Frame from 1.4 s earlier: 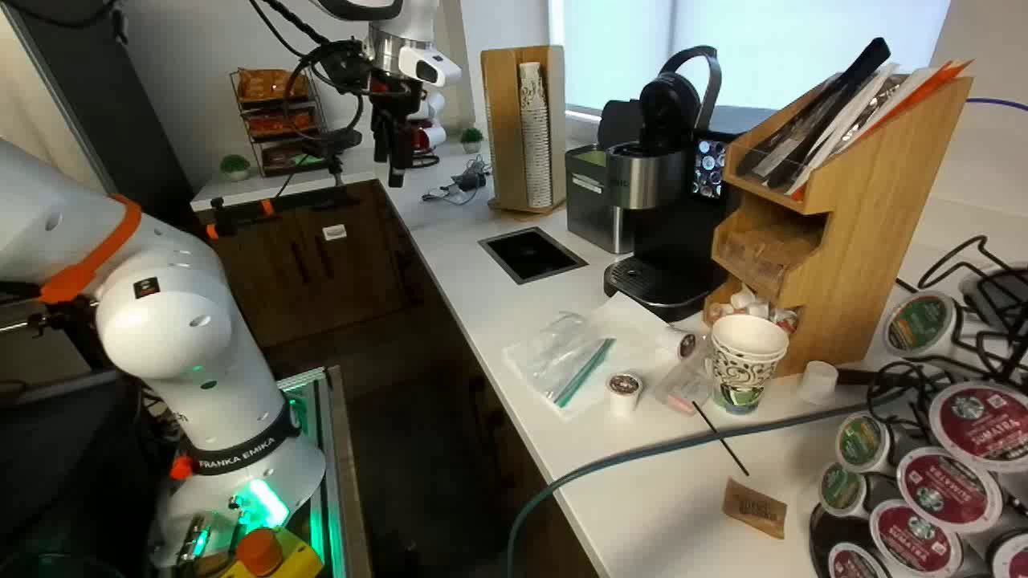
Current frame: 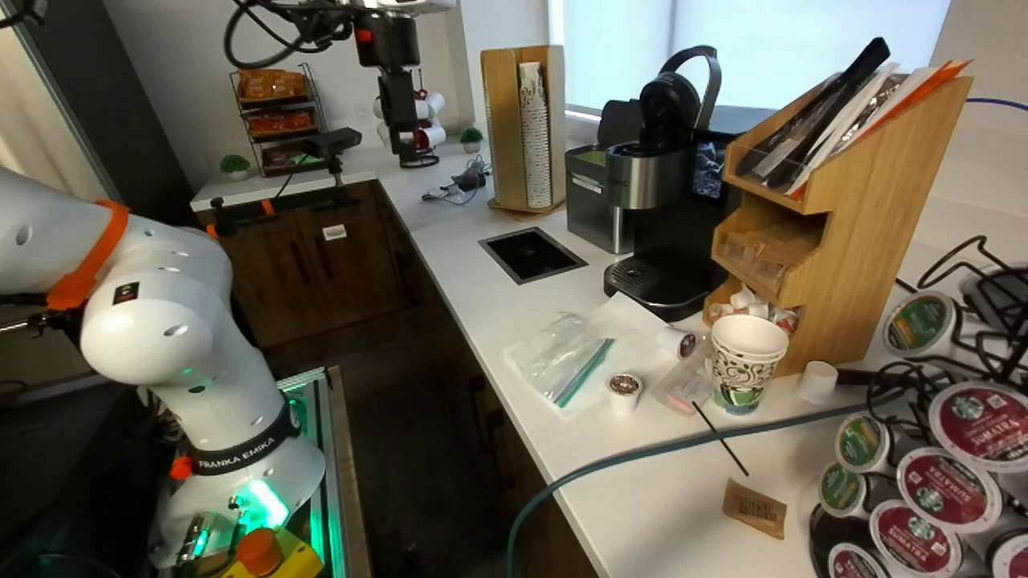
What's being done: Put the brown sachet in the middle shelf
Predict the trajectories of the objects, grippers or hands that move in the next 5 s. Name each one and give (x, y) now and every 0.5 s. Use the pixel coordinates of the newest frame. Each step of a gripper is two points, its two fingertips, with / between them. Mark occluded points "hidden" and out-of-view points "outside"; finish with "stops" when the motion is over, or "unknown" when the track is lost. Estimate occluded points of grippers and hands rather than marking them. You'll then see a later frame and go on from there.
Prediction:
gripper: (409, 162)/(402, 156) (356, 143)/(371, 136) (322, 180)/(358, 173) (306, 249)/(357, 213) (310, 243)/(360, 209) (440, 250)/(439, 219) (617, 317)/(555, 275) (649, 340)/(580, 294) (692, 381)/(615, 339) (700, 454)/(623, 413) (713, 448)/(632, 412)

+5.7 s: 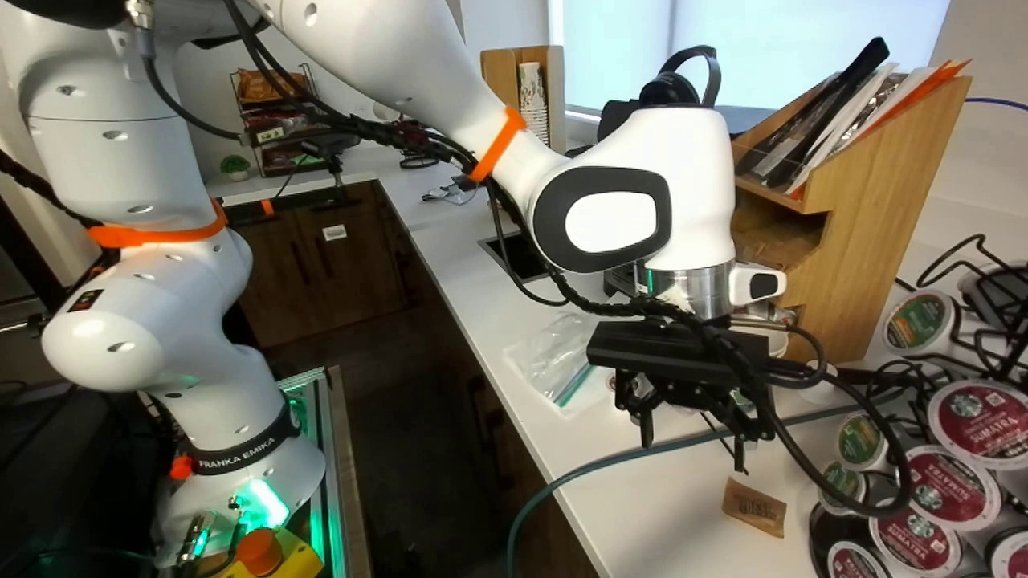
gripper: (737, 466)/(651, 447) (754, 473)/(670, 453) (753, 491)/(683, 470) (754, 514)/(697, 490) (743, 516)/(727, 507) (743, 515)/(742, 514) (748, 452)/(748, 452) (719, 473)/(678, 461) (739, 494)/(669, 471) (771, 475)/(694, 452) (783, 507)/(722, 478)

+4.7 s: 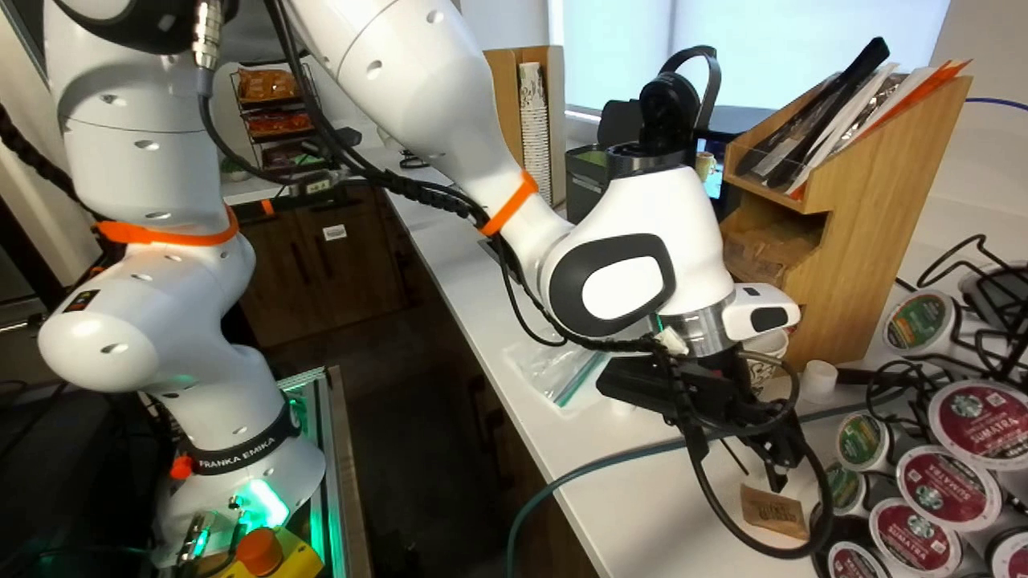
gripper: (777, 485)/(704, 459) (787, 516)/(734, 489) (794, 513)/(742, 487) (788, 509)/(754, 491) (771, 503)/(770, 503) (784, 500)/(775, 496) (774, 490)/(758, 480) (760, 490)/(754, 487) (767, 498)/(752, 488) (763, 498)/(756, 493) (760, 497)/(759, 497)

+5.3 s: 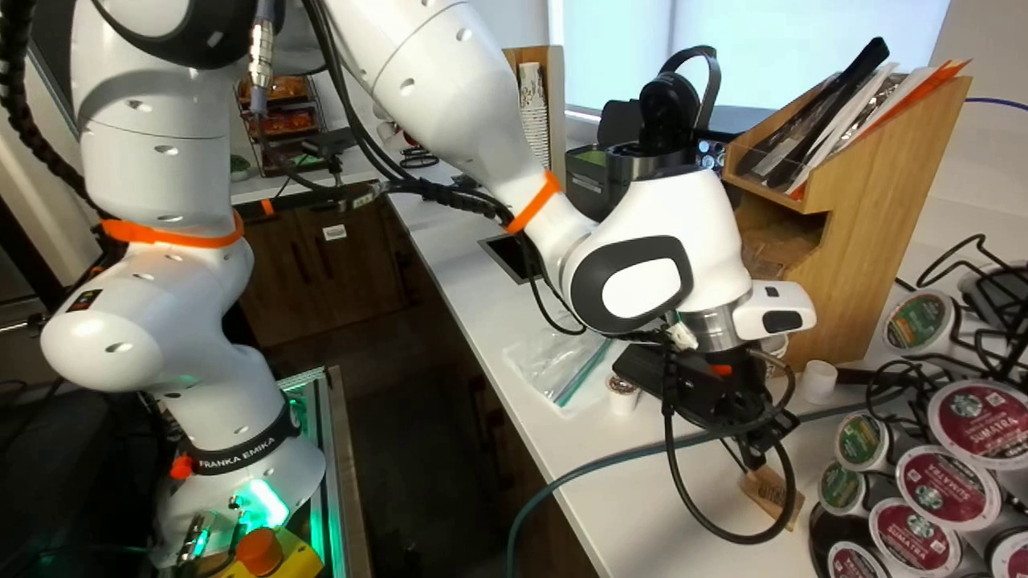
brown sachet: (771, 496) (768, 456) (764, 416) (759, 367) (749, 321) (749, 325) (751, 330) (749, 326) (748, 323) (745, 329) (740, 342)
gripper: (756, 465)/(755, 465) (731, 414)/(731, 414) (735, 397)/(734, 397) (756, 343)/(755, 343) (736, 282)/(735, 282) (747, 306)/(746, 306) (755, 319)/(755, 319) (757, 313)/(756, 313) (749, 307)/(748, 307) (748, 305)/(739, 307) (772, 310)/(719, 324)

